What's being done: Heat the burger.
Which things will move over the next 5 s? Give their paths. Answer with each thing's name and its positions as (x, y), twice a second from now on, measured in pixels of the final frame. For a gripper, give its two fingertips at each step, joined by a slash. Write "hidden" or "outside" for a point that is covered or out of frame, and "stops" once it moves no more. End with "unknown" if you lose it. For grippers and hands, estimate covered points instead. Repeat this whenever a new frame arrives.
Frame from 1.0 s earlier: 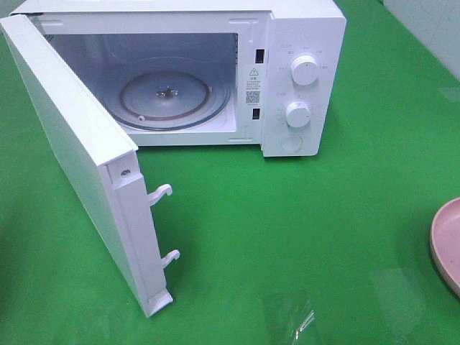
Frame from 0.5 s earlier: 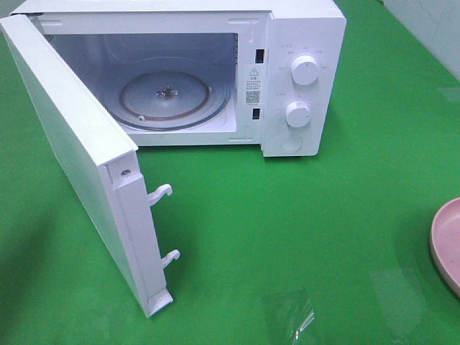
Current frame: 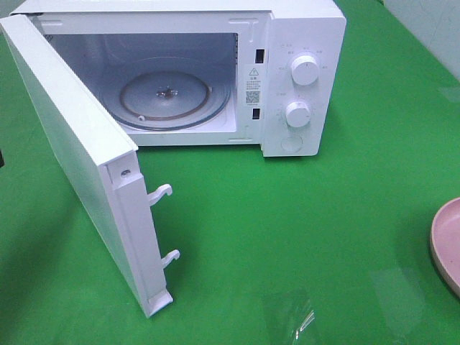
white microwave door: (82, 149) (94, 145) (107, 135) (124, 117) (141, 99) (149, 91) stops
black gripper: outside outside (83, 117)/(90, 152) (125, 106)/(137, 137) (168, 96)/(183, 122) (205, 93)/(224, 117) (233, 90)/(253, 114) (236, 93)/(256, 116) (224, 180)/(211, 224) (148, 165)/(134, 216) outside

